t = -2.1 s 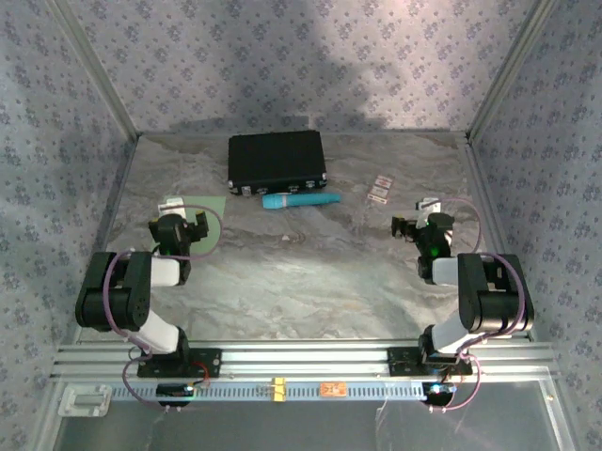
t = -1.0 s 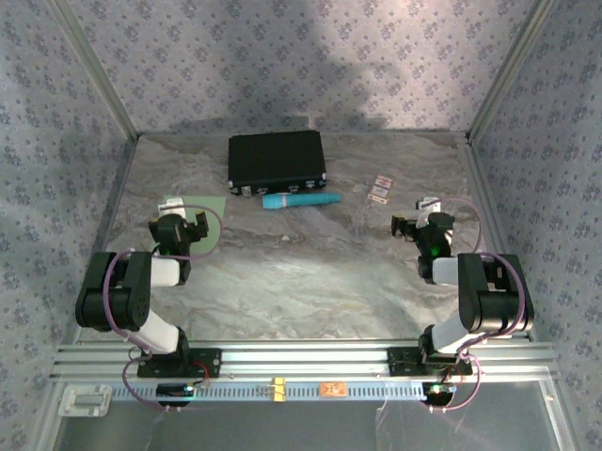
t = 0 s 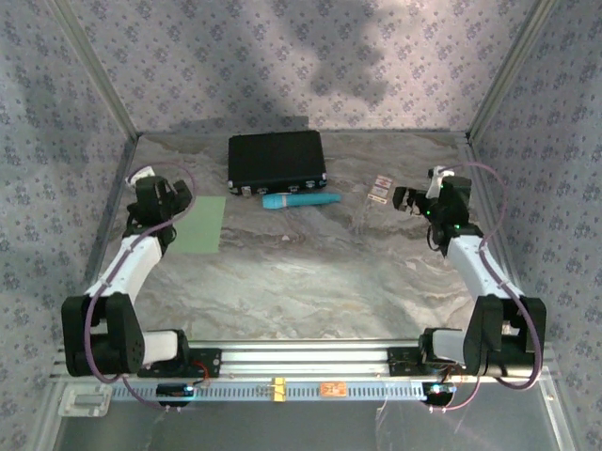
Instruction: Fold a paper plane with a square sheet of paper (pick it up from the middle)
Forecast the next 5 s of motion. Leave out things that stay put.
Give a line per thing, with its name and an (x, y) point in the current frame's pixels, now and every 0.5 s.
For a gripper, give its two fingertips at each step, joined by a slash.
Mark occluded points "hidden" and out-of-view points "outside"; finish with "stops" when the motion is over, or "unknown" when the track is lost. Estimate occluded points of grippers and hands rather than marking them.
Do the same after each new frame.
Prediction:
green square sheet of paper: (191, 224) (191, 224) (198, 232) (214, 247) (238, 269) (239, 271) (243, 269) (263, 271) (280, 269) stops
robot's left gripper: (146, 204)/(177, 189) (187, 220)/(212, 205) (196, 227)/(220, 211) (219, 251)/(243, 234) (242, 272)/(268, 255) (231, 262)/(259, 250) (239, 264)/(267, 254) (265, 266)/(293, 255) (279, 263)/(309, 253) (272, 245)/(304, 241) (268, 250)/(299, 245)
robot's right gripper: (400, 192)/(431, 197) (369, 215)/(392, 224) (353, 224)/(376, 234) (353, 231)/(377, 242) (360, 232)/(383, 245) (354, 234)/(376, 246) (352, 236)/(374, 247) (353, 236)/(376, 248) (358, 241)/(382, 254) (354, 242)/(376, 256) (348, 248)/(372, 261)

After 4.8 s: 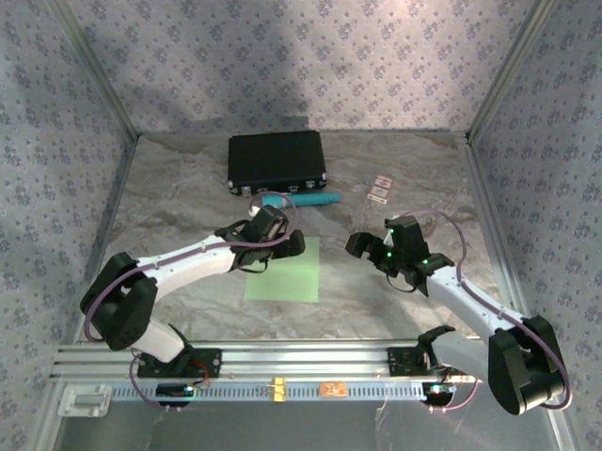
robot's left gripper: (267, 248)/(298, 243) (275, 252)/(307, 251) (271, 262)/(304, 262) (266, 267)/(299, 268) (265, 268)/(298, 270) (267, 269)/(299, 270) stops

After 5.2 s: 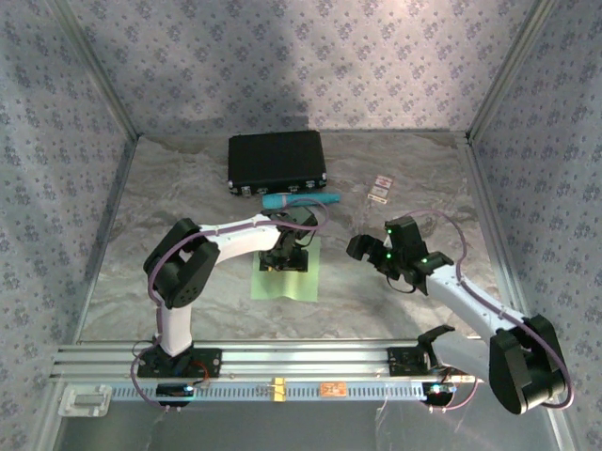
green square sheet of paper: (286, 268) (294, 266) (323, 255) (338, 251) (330, 261) (324, 263) (318, 264) stops
robot's left gripper: (273, 269)/(298, 270) (286, 265)/(299, 264) (312, 256)/(323, 254) (328, 254)/(337, 249) (320, 265)/(329, 260) (308, 266)/(323, 261) (298, 265)/(314, 262) stops
robot's right gripper: (351, 249)/(375, 262) (361, 243)/(387, 257) (372, 244)/(397, 261) (364, 237)/(385, 256) (358, 235)/(376, 247) (354, 238)/(372, 250) stops

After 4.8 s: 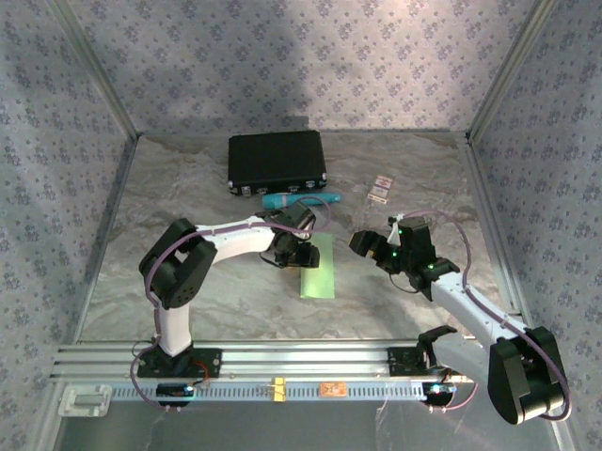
robot's left gripper: (298, 265)/(314, 266) (298, 266)/(313, 266) (298, 266)/(313, 266) (297, 266)/(313, 266) (297, 266)/(313, 266) (296, 257)/(314, 255) (315, 246)/(315, 246) (315, 256)/(315, 256) (309, 267)/(309, 267) (308, 264)/(308, 264) (308, 258)/(308, 258)
robot's right gripper: (351, 242)/(370, 254) (352, 243)/(367, 252) (342, 256)/(343, 256) (328, 262)/(328, 262) stops

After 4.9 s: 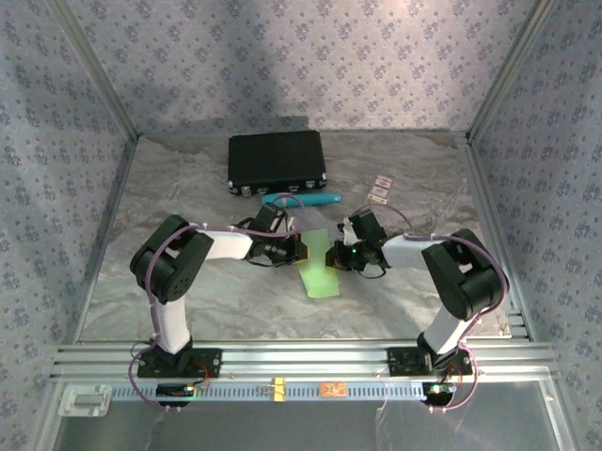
robot's left gripper: (308, 258)/(308, 258) (307, 255)/(308, 254) (305, 249)/(305, 249) (306, 243)/(306, 243) (301, 242)/(302, 242) (299, 239)/(300, 239) (297, 234)/(297, 234) (295, 231)/(295, 230) (292, 223)/(292, 223) (311, 255)/(311, 255) (308, 266)/(309, 266)

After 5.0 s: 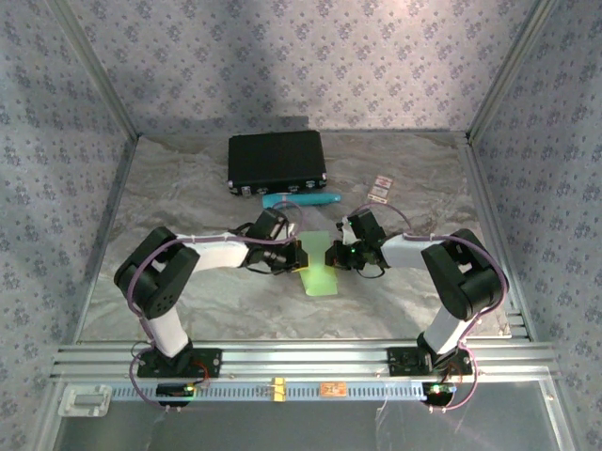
robot's left gripper: (309, 266)/(309, 266) (303, 274)/(303, 273) (310, 271)/(311, 271) (307, 282)/(307, 282) (307, 279)/(307, 279) (307, 289)/(307, 289) (307, 290)/(307, 290) (306, 293)/(307, 293) (299, 298)/(299, 298) (293, 267)/(294, 266) (301, 249)/(310, 246)
robot's right gripper: (326, 263)/(326, 263) (326, 263)/(326, 263) (326, 263)/(326, 263) (326, 263)/(327, 263) (326, 263)/(327, 263) (326, 263)/(327, 263) (326, 263)/(327, 263) (326, 263)/(327, 263) (326, 262)/(326, 262) (329, 248)/(335, 249) (343, 267)/(351, 269)

